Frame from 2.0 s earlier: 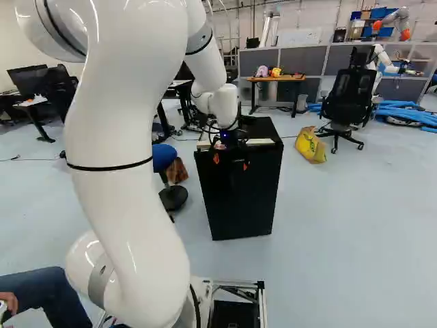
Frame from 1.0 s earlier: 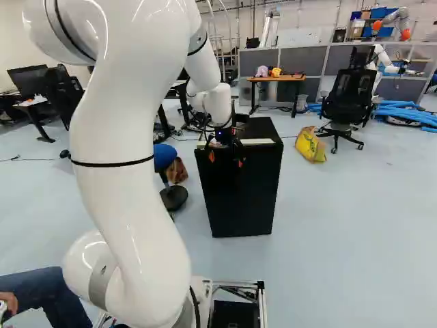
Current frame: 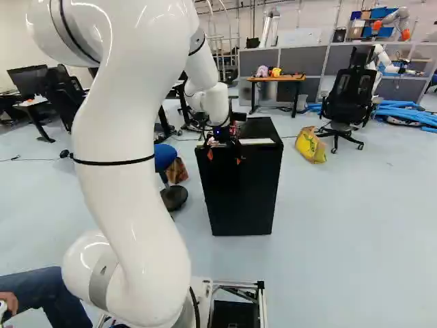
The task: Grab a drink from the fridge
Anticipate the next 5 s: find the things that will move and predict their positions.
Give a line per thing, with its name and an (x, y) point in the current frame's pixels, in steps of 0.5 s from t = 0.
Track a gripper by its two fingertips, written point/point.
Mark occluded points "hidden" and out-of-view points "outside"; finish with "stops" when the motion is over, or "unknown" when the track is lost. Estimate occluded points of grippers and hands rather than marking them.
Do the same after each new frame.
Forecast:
robot gripper: (210, 159)/(238, 164) (212, 158)/(239, 163) (212, 159)/(239, 163) (210, 161)/(237, 166) (209, 159)/(237, 164) (209, 155)/(237, 160) (212, 143)/(241, 146) (219, 128)/(245, 130) (222, 123)/(247, 124) (221, 125)/(246, 126) (220, 122)/(245, 122)

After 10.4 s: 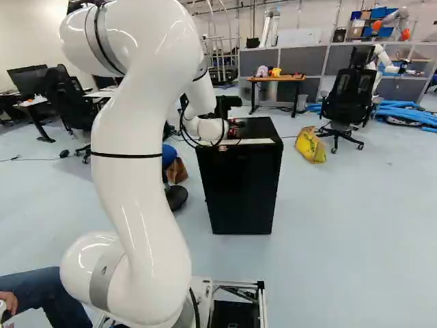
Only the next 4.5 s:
red drink can: (231, 126) (232, 126) (232, 122) (232, 118) (230, 117) (225, 121) (219, 127) (212, 133) (204, 145) (199, 156)
robot gripper: (223, 123)/(244, 124) (227, 123)/(239, 124) (227, 118)/(239, 119) (226, 114)/(238, 114) (225, 113)/(238, 113) (219, 117)/(233, 118) (213, 122)/(227, 123) (206, 128)/(221, 128) (197, 140)/(212, 141) (192, 150)/(208, 151)

